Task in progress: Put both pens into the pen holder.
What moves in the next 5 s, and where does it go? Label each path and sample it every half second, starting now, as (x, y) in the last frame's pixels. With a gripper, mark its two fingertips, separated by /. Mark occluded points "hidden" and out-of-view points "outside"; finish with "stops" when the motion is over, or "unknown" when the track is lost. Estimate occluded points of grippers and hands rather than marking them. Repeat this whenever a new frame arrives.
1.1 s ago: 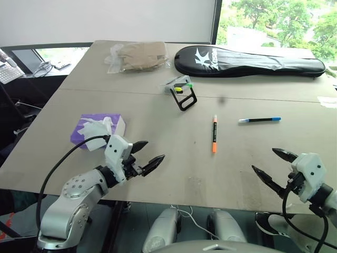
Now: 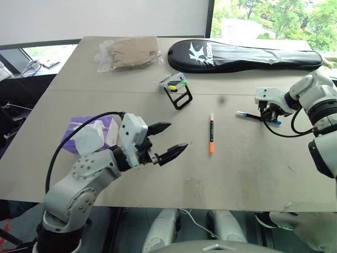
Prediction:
black pen with blue end: (259, 118) (227, 114) (198, 126) (193, 113) (187, 95) (182, 82) hidden hidden hidden hidden hidden
black pen with orange end: (214, 133) (214, 133) (214, 133) (214, 133) (214, 133) (214, 133) (214, 133) (214, 133) (212, 133) (208, 109) (203, 72)
left gripper: (171, 124)/(188, 144) (180, 113)/(196, 121) (199, 113)/(202, 114) (194, 102)/(197, 104) (189, 88)/(192, 90) (183, 77)/(187, 80) (188, 101)/(204, 101) (194, 123)/(217, 121) (201, 132)/(214, 129) (206, 101)/(211, 102) (203, 62)/(209, 66)
right gripper: (265, 116)/(262, 121) (229, 117)/(227, 119) (200, 132)/(199, 134) (212, 121)/(205, 129) (227, 108)/(215, 121) (240, 99)/(223, 116) (258, 113)/(241, 131) (276, 128)/(261, 148) (289, 142)/(275, 162) (282, 138)/(269, 159) (272, 130)/(259, 150)

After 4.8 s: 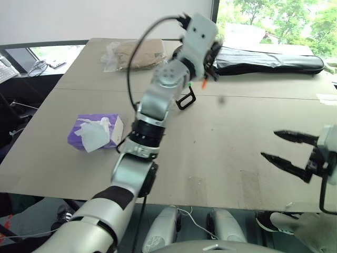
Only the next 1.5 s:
black pen with orange end: (207, 71) (197, 75) (186, 79) hidden
left gripper: (205, 62)/(210, 64) (199, 61)/(209, 69) (193, 61)/(207, 75) (182, 80)/(197, 96)
right gripper: (273, 132)/(261, 153) (270, 126)/(256, 146) (266, 121)/(250, 140) (264, 121)/(248, 138)

